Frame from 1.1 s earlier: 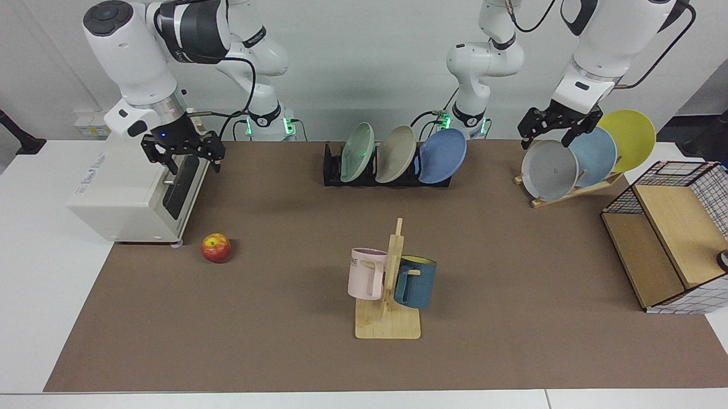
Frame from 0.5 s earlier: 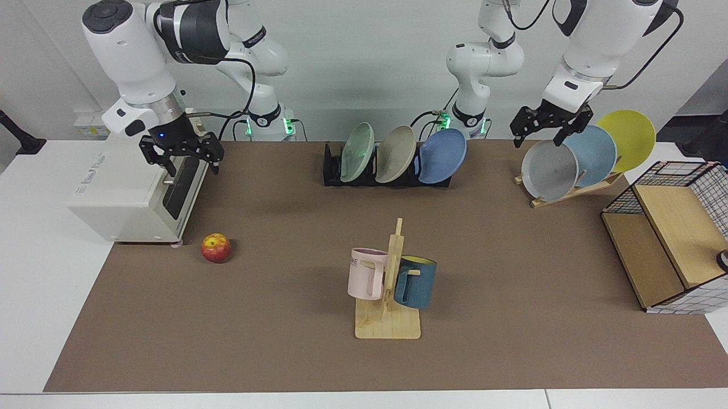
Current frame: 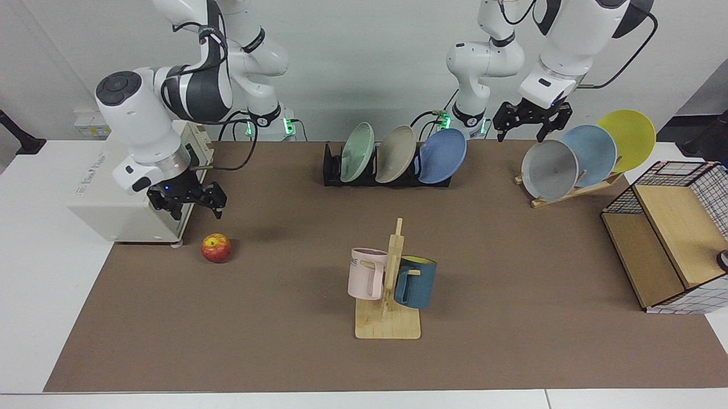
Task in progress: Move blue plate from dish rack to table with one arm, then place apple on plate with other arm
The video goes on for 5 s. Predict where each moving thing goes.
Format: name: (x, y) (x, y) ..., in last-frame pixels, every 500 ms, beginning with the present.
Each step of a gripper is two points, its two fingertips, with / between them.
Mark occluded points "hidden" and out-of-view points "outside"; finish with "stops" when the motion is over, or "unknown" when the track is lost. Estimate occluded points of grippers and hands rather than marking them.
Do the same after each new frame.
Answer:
blue plate: (441, 156) (441, 156) (441, 156) (441, 156) (441, 156) (441, 156) (444, 154) (453, 146) (445, 183) (404, 222) (388, 224)
red apple: (216, 248) (216, 248) (216, 248) (216, 248) (211, 249) (210, 251) (206, 247) (205, 235) (227, 212) (282, 185) (332, 187)
robot's left gripper: (490, 136)/(526, 137) (478, 134)/(513, 136) (471, 146)/(505, 148) (460, 149)/(491, 152) (456, 151)/(485, 155) (464, 153)/(471, 153) (469, 149)/(470, 149) (487, 130)/(489, 130) (484, 180)/(485, 180) (435, 222)/(437, 222) (417, 223)/(421, 223)
robot's right gripper: (184, 232)/(221, 230) (198, 245)/(231, 244) (198, 251)/(230, 249) (203, 254)/(227, 253) (202, 255)/(227, 253) (200, 256)/(225, 255) (198, 256)/(223, 256) (195, 240)/(221, 241) (219, 211)/(246, 212) (277, 187)/(302, 191) (329, 190)/(354, 194)

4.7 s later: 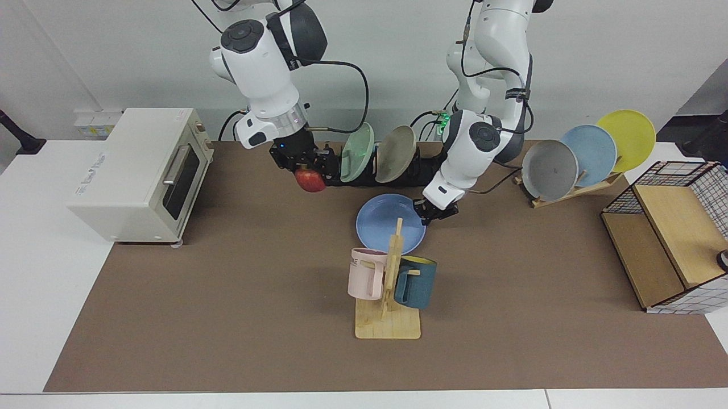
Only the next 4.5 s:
red apple: (311, 177) (349, 195) (372, 205) (382, 210) stops
robot's left gripper: (422, 224)/(424, 224) (414, 223)/(429, 225) (458, 215)/(492, 221) (487, 196)/(525, 203) (487, 195)/(525, 201) (488, 194)/(526, 200) (489, 195)/(527, 200) (510, 182)/(550, 184) (526, 159)/(566, 157) unknown
robot's right gripper: (304, 181)/(330, 185) (340, 198)/(364, 202) (369, 209)/(391, 212) (371, 213)/(393, 216) (363, 215)/(393, 218) (269, 218)/(304, 219) (168, 179)/(209, 178) (154, 156)/(197, 156) (156, 155)/(200, 154) unknown

